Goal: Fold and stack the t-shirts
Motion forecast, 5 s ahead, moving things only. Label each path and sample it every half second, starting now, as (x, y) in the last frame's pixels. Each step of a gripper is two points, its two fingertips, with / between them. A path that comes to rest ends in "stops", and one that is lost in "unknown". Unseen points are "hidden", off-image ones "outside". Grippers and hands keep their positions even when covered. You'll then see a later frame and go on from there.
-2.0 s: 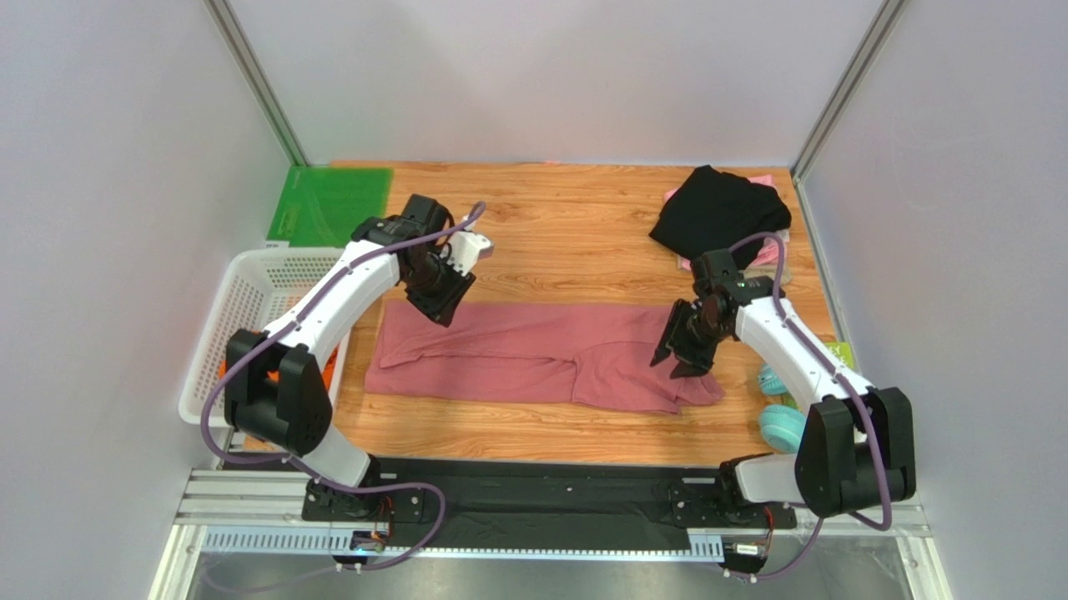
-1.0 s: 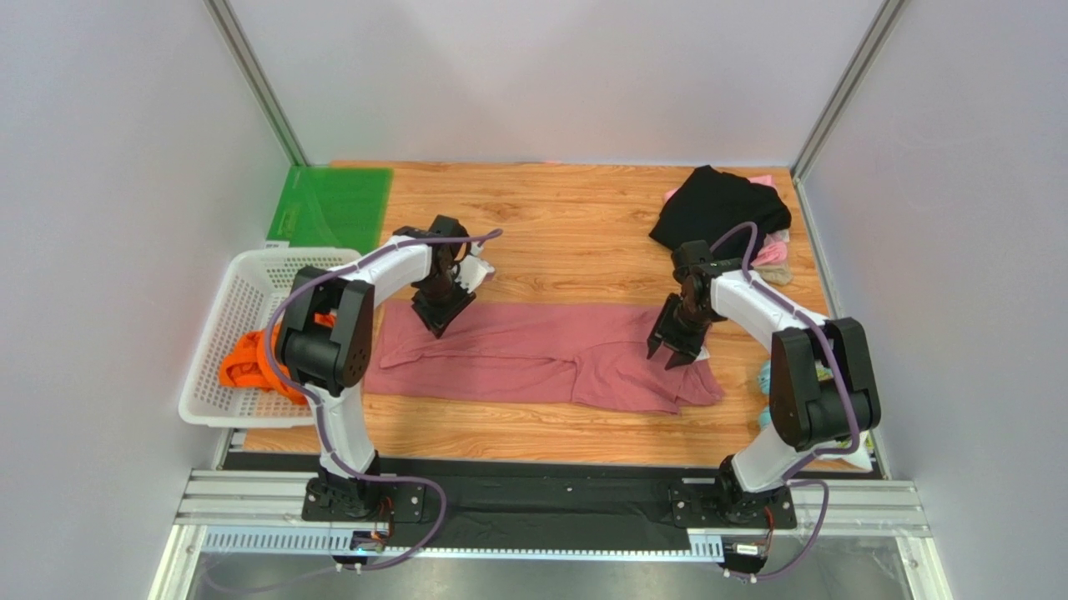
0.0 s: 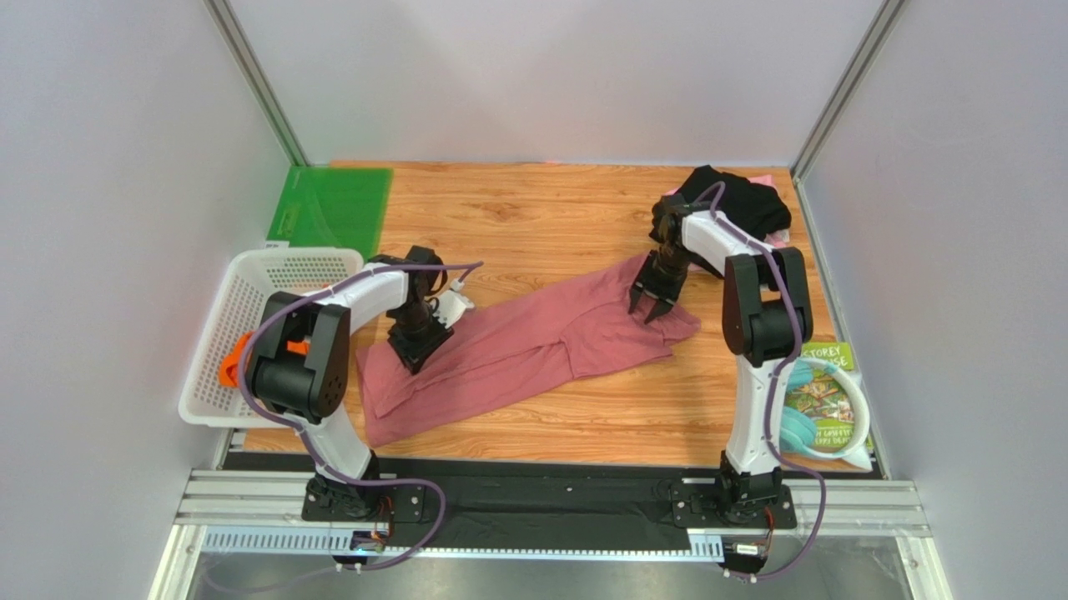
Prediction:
dusty pink t-shirt: (521, 347) (504, 340) (501, 332) (499, 325) (499, 325) (498, 326) (502, 329) (536, 321) (537, 321) (523, 331) (512, 322)
robot's left gripper: (409, 366)/(416, 373) (434, 387)/(440, 395) (459, 385)/(464, 393) (444, 336)/(451, 343) (424, 377)/(430, 384) (412, 334)/(419, 340) (400, 308)/(408, 313) stops
robot's right gripper: (633, 313)/(647, 321) (601, 266)/(614, 275) (585, 245)/(596, 255) (598, 206)/(608, 218) (524, 241)/(538, 249) (488, 352)/(505, 357) (496, 383)/(511, 390) (569, 344)/(584, 352) (556, 223)/(567, 234) (536, 262)/(546, 274) (517, 237)/(525, 250)

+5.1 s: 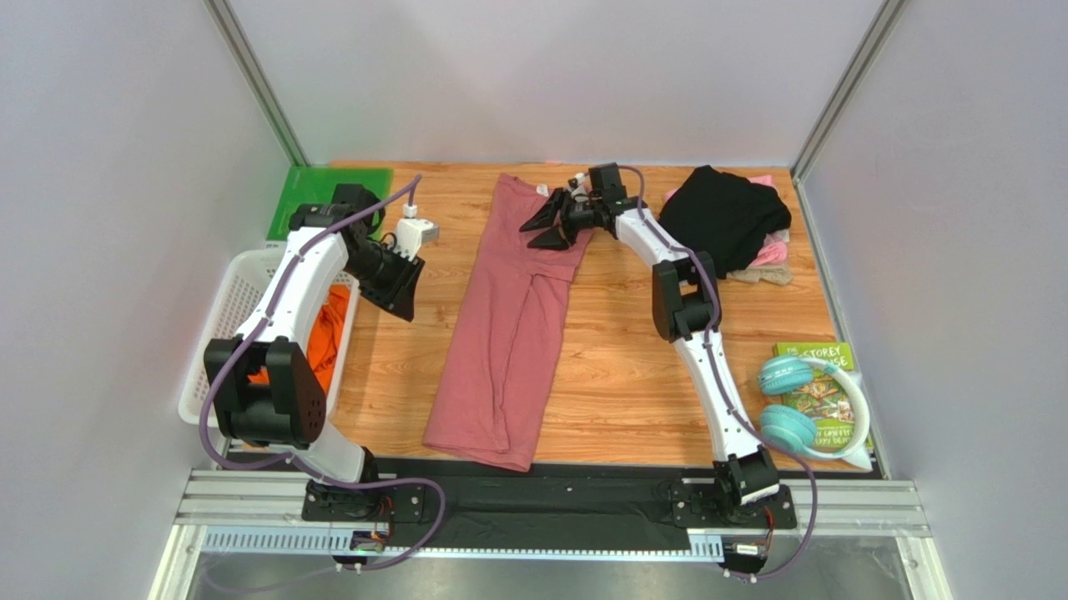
dusty pink t-shirt: (509, 320) (509, 320) (513, 317) (522, 311) (535, 300) stops
robot's left gripper: (405, 313)/(413, 318) (406, 317)/(414, 322) (406, 316)/(414, 321) (404, 316)/(412, 322) (413, 321)/(421, 327) (432, 370)/(440, 379) (442, 389)/(449, 399) (459, 379)/(467, 389) (384, 309)/(398, 313) (383, 382)/(396, 393) (425, 355)/(435, 366)
robot's right gripper: (524, 230)/(531, 244) (539, 227)/(553, 239) (514, 395)/(532, 402) (543, 360)/(560, 370) (549, 368)/(569, 376) (578, 369)/(600, 375) (575, 414)/(596, 422) (564, 418)/(584, 428) (567, 414)/(588, 424) (575, 425)/(597, 437) (572, 421)/(592, 434)

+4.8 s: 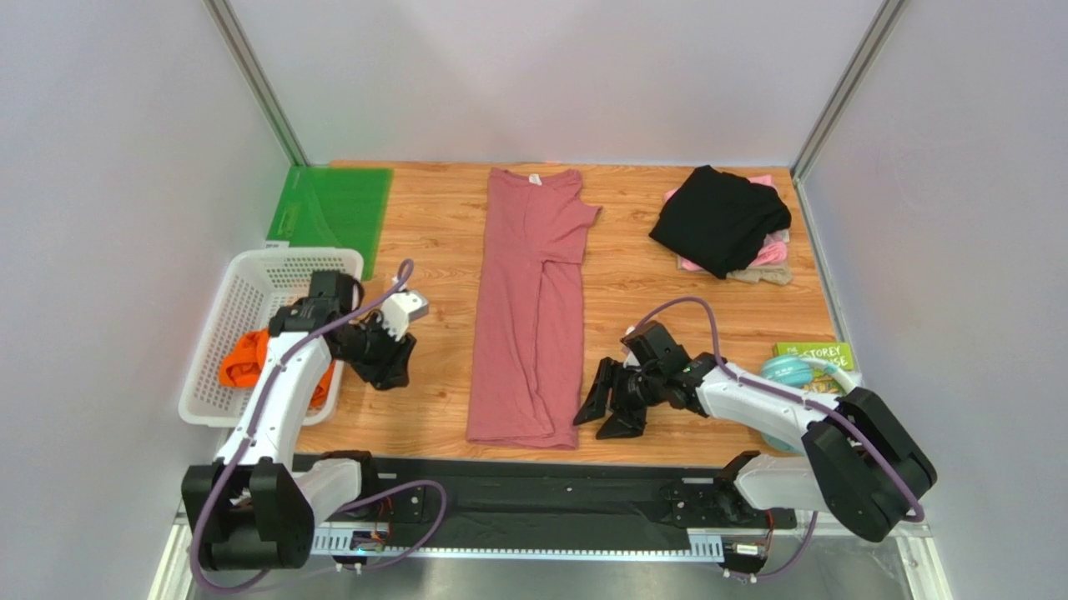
robot's left gripper: (396, 372)/(408, 384) (451, 346)/(463, 351) (462, 392)/(474, 388) (457, 398)/(487, 406) (421, 287)/(460, 311) (444, 351)/(478, 355) (432, 395)/(472, 389) (437, 421)/(479, 419) (455, 430)/(494, 426) (463, 431)/(492, 428) (466, 435)/(492, 432)
robot's right gripper: (574, 423)/(595, 436) (572, 422)/(593, 435) (575, 424)/(597, 437) (562, 406)/(584, 419) (560, 401)/(582, 413) (569, 410)/(591, 422) (567, 410)/(589, 422) (562, 409)/(585, 423) (558, 416)/(579, 428) (555, 419)/(576, 431) (559, 434)/(579, 447)

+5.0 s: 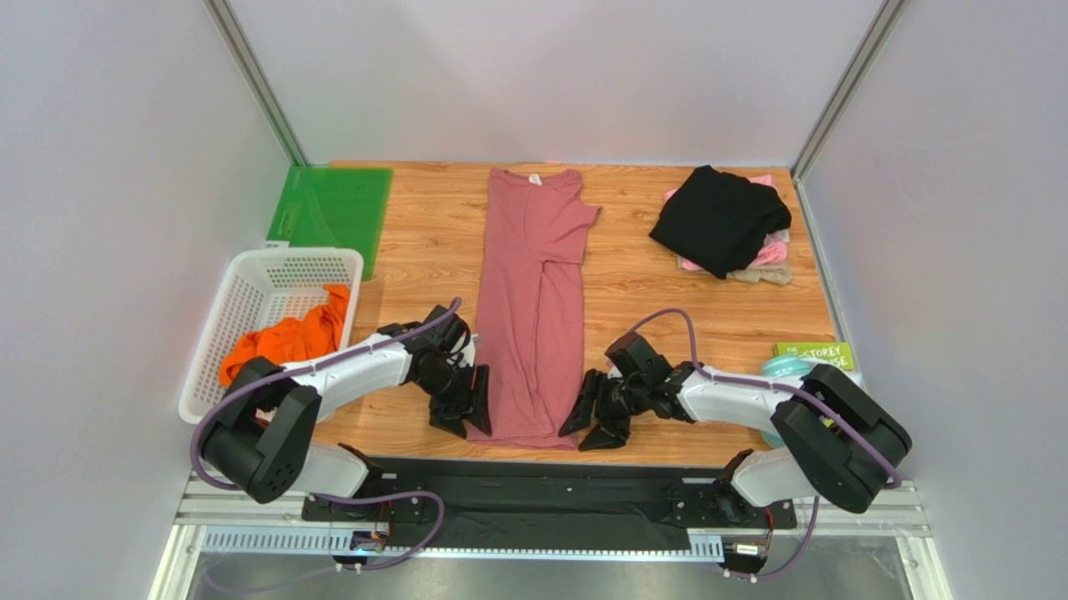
robot's left gripper: (467, 435)/(491, 432) (472, 434)/(485, 433) (478, 435)/(478, 435) (486, 416)/(486, 416) (480, 430)/(480, 430) (479, 432)/(479, 432) (479, 433)/(479, 433) (481, 430)/(481, 430) (478, 441)/(478, 441) (472, 411)/(472, 411) (481, 371)/(481, 371)
robot's right gripper: (559, 435)/(578, 447) (554, 436)/(571, 448) (558, 440)/(567, 446) (567, 437)/(573, 442) (564, 440)/(589, 455) (562, 444)/(576, 454) (568, 448)/(569, 448) (575, 445)/(575, 445) (572, 459)/(572, 459) (570, 413)/(570, 413) (565, 368)/(565, 368)

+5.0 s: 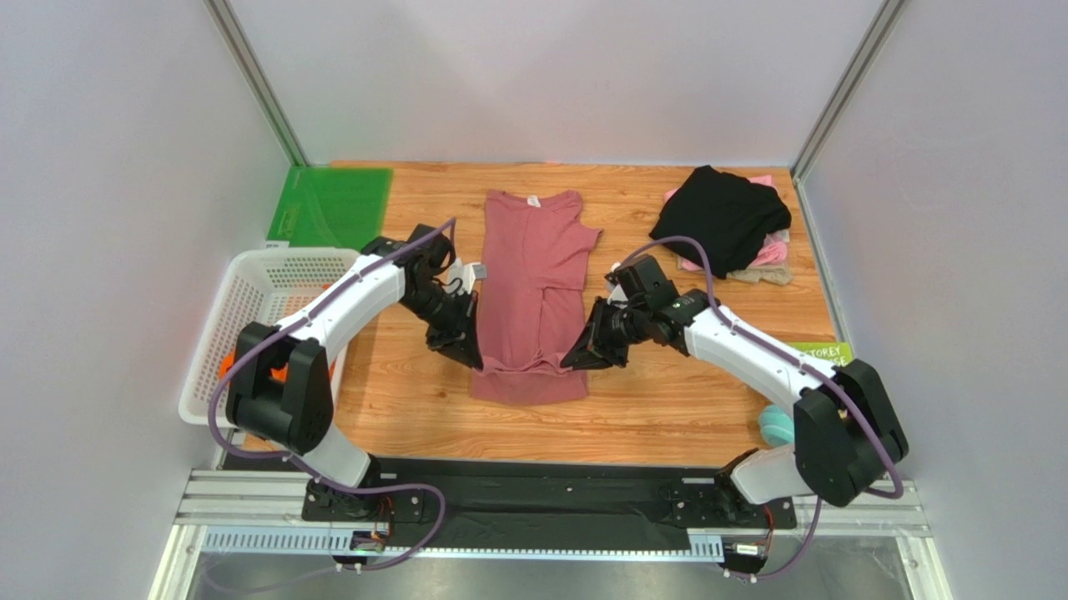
robot's left gripper: (482, 368)/(482, 368) (477, 337)/(477, 337) (483, 319)/(483, 319) (485, 322)/(485, 322) (477, 300)/(496, 297) (453, 272)/(478, 273) (489, 316)/(514, 317) (494, 286)/(516, 286) (491, 296)/(512, 295) (475, 258)/(497, 261) (482, 330)/(505, 327)
robot's right gripper: (564, 366)/(564, 366) (567, 342)/(567, 342) (564, 332)/(564, 332) (570, 329)/(570, 329) (564, 303)/(571, 310) (582, 270)/(595, 278) (553, 299)/(564, 308) (553, 291)/(562, 299) (564, 291)/(572, 299) (568, 266)/(577, 274) (547, 314)/(557, 322)

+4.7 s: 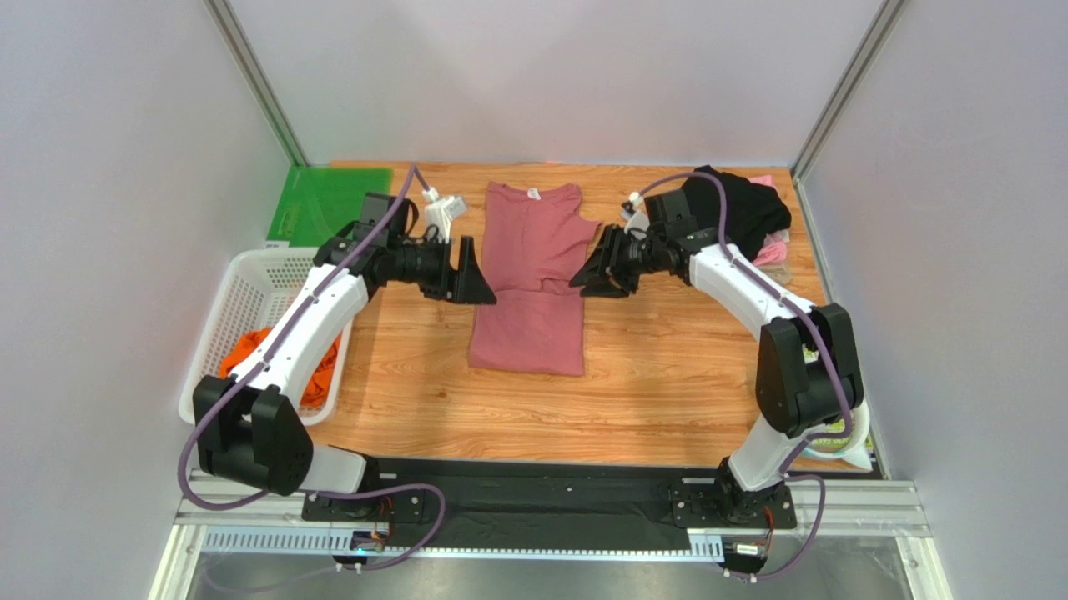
robot's left gripper: (474, 295)/(496, 299) (496, 341)/(517, 332) (483, 366)/(510, 357) (489, 361)/(514, 349) (505, 372)/(527, 358) (499, 379)/(522, 365) (494, 371)/(516, 360) (490, 386)/(514, 374) (488, 382)/(511, 370) (468, 372)/(497, 371) (447, 313)/(480, 329)
robot's right gripper: (570, 285)/(579, 293) (535, 316)/(545, 324) (532, 315)/(542, 322) (522, 313)/(531, 322) (516, 338)/(524, 347) (528, 327)/(537, 336) (537, 350)/(547, 358) (540, 366)/(549, 374) (548, 364)/(558, 372) (574, 380)/(585, 389) (592, 361)/(605, 368)

